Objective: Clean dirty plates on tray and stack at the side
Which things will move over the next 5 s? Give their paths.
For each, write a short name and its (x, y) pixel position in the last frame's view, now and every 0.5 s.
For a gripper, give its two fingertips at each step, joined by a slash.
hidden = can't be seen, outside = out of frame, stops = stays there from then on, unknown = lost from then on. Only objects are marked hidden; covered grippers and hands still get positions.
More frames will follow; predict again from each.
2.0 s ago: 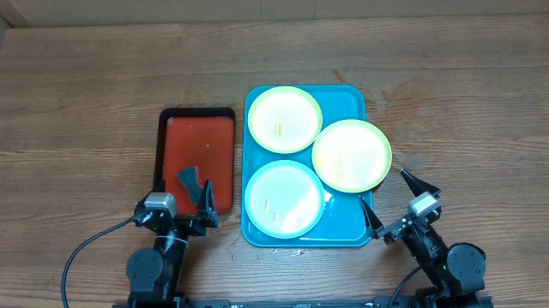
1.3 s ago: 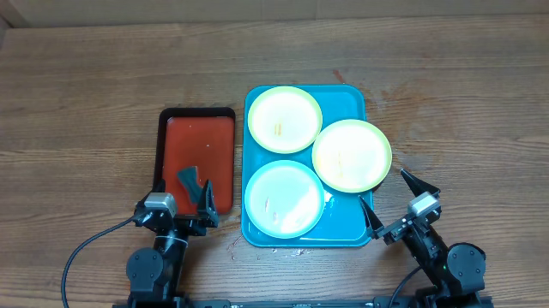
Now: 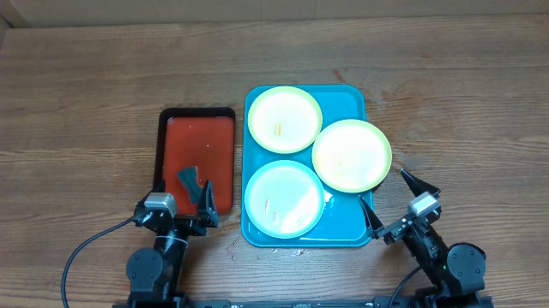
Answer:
light blue plate: (284, 199) (284, 199) (284, 199) (284, 199) (284, 199) (284, 199) (284, 199) (285, 199) (288, 196) (291, 193) (293, 191)
yellow plate: (352, 156) (352, 156) (352, 156) (352, 156) (352, 156) (352, 156) (352, 156) (352, 155) (355, 152) (357, 149) (359, 146)
robot's left gripper: (165, 180)/(207, 181) (168, 181)/(207, 180) (175, 183)/(208, 179) (164, 177)/(207, 178) (162, 168)/(206, 158) (168, 171)/(211, 160) (169, 173)/(212, 163) (168, 171)/(211, 161) (172, 175)/(213, 163) (174, 185)/(202, 174) (197, 196)/(201, 195)
robot's right gripper: (360, 197)/(400, 172) (359, 198)/(399, 173) (355, 203)/(392, 176) (369, 192)/(410, 168) (351, 160)/(388, 148) (309, 191)/(347, 194) (316, 193)/(344, 195) (313, 211)/(327, 208) (328, 189)/(328, 189) (332, 191)/(332, 191) (332, 192)/(332, 192)

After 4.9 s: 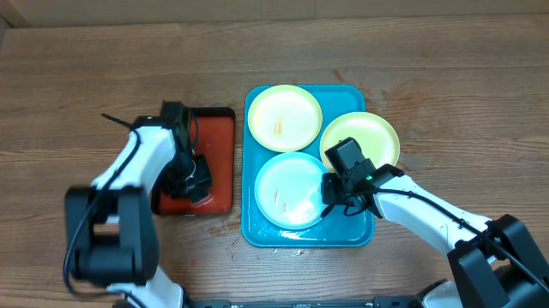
green and pink sponge: (196, 188) (202, 178) (203, 176) (206, 169) (214, 173) (213, 177) (213, 181) (214, 183) (206, 168) (198, 153) (205, 179)
robot's left gripper: (190, 196)/(205, 190) (201, 184)/(210, 179) (184, 178)/(204, 171) (206, 159)/(206, 159) (202, 169)/(214, 166) (213, 175)/(214, 175) (202, 176)/(213, 172) (214, 183)/(214, 183) (204, 165)/(204, 165) (196, 146)/(197, 146) (193, 183)/(212, 179)

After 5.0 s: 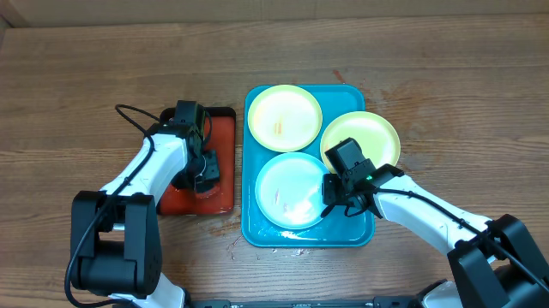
light blue plate: (293, 191) (293, 191) (293, 191) (293, 191) (293, 191) (293, 189) (296, 182) (297, 179) (298, 179) (295, 188) (292, 191)
yellow plate: (285, 118) (285, 118) (285, 118) (285, 118) (285, 118) (284, 117) (283, 109) stops
green and pink sponge: (205, 179) (204, 177) (206, 179) (207, 180) (205, 179) (237, 163) (285, 188) (281, 187) (296, 180) (309, 191) (289, 193)
robot's left gripper: (193, 183)/(212, 179) (201, 174)/(209, 172) (203, 180)/(203, 180) (199, 179)/(211, 177) (205, 185)/(205, 185) (230, 147)/(231, 147) (295, 189)/(295, 189) (264, 187)/(264, 187) (304, 170)/(305, 170) (328, 185)/(329, 185) (277, 194)/(277, 194)

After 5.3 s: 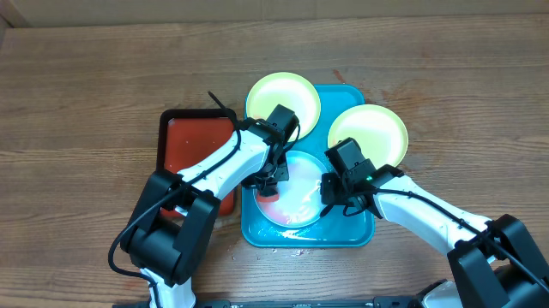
green and pink sponge: (269, 187) (293, 175) (307, 179) (295, 182) (282, 186) (278, 192) (274, 198) (270, 204) (276, 209) (281, 215) (265, 208)
robot's left gripper: (264, 181)/(265, 181) (294, 168)/(294, 168) (312, 173)/(312, 173) (267, 177)/(267, 177) (284, 181)/(284, 181) (321, 191)/(321, 191) (299, 215)/(299, 215) (264, 198)/(265, 198) (289, 176)/(289, 176) (288, 212)/(288, 212) (256, 208)/(257, 208)

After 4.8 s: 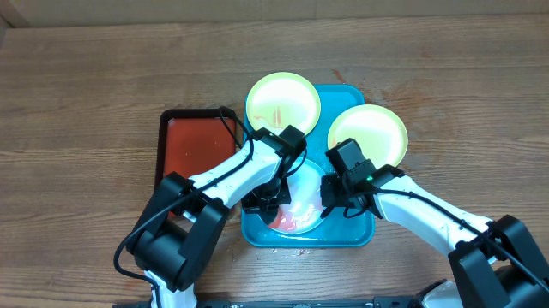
light blue plate: (292, 195) (293, 195) (296, 194) (236, 136) (209, 132) (197, 128) (190, 119) (189, 118) (190, 120) (197, 120) (241, 120)
green and pink sponge: (271, 213) (233, 203) (158, 193) (132, 204) (136, 228) stops
robot's left gripper: (261, 213)/(261, 213) (250, 188)/(250, 188) (153, 184)/(153, 183) (121, 194)/(125, 190) (124, 196)/(127, 194) (117, 207)/(136, 189) (114, 210)/(140, 186) (112, 211)/(140, 185) (111, 211)/(140, 185) (110, 212)/(140, 185) (111, 216)/(131, 195)
robot's right gripper: (331, 194)/(331, 194) (331, 195)/(331, 195) (334, 189)/(335, 189) (279, 124)/(280, 124) (251, 120)/(251, 120) (245, 116)/(245, 116) (232, 114)/(232, 113) (231, 118)/(231, 118) (231, 118)/(231, 118) (236, 118)/(236, 118) (286, 109)/(286, 109)

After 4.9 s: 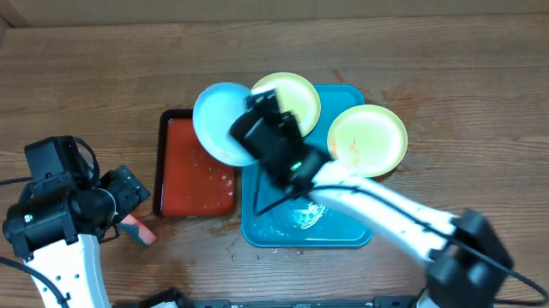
light blue plate: (231, 124) (283, 102) (283, 107) (284, 113) (284, 114) (290, 114) (387, 107) (482, 123) (457, 166) (436, 172) (434, 172)
green and pink sponge: (136, 228) (136, 228) (148, 205) (161, 183) (181, 185) (188, 186) stops
robot's left gripper: (109, 217)/(138, 188) (106, 245)/(120, 217) (138, 225)/(139, 224) (140, 183)/(140, 183) (189, 177)/(190, 177) (182, 163)/(205, 156) (176, 163)/(201, 155) (155, 161)/(201, 147) stops
robot's right gripper: (275, 116)/(275, 116) (336, 105)/(336, 105) (338, 112)/(338, 112) (336, 113)/(336, 113) (337, 114)/(337, 114) (339, 117)/(339, 117) (418, 118)/(418, 118) (532, 164)/(532, 164) (475, 201)/(476, 201) (446, 187)/(459, 200) (399, 133)/(419, 140)

